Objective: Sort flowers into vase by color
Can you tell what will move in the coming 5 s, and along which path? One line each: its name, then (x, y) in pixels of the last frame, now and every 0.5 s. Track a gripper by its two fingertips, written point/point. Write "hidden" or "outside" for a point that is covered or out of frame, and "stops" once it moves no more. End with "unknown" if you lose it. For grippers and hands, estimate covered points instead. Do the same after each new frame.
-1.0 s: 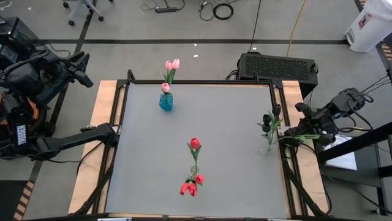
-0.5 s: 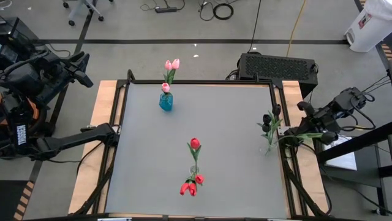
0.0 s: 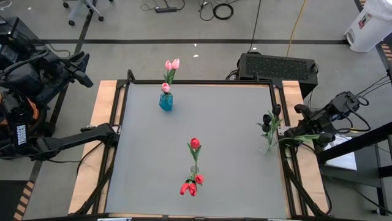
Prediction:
black tulip: (301, 141) (297, 142) (294, 144) (290, 145) (290, 145) (290, 146) (276, 152) (262, 133) (263, 145) (261, 140) (260, 139)
robot's right gripper: (293, 139)/(293, 139) (290, 141)/(290, 141) (287, 143)/(287, 143) (284, 145)/(284, 145) (284, 145)/(284, 145) (285, 146)/(283, 144) (287, 148)/(282, 143) (294, 144)/(288, 137) (312, 133)/(306, 125) (332, 121)/(325, 112) (344, 114)/(336, 105)

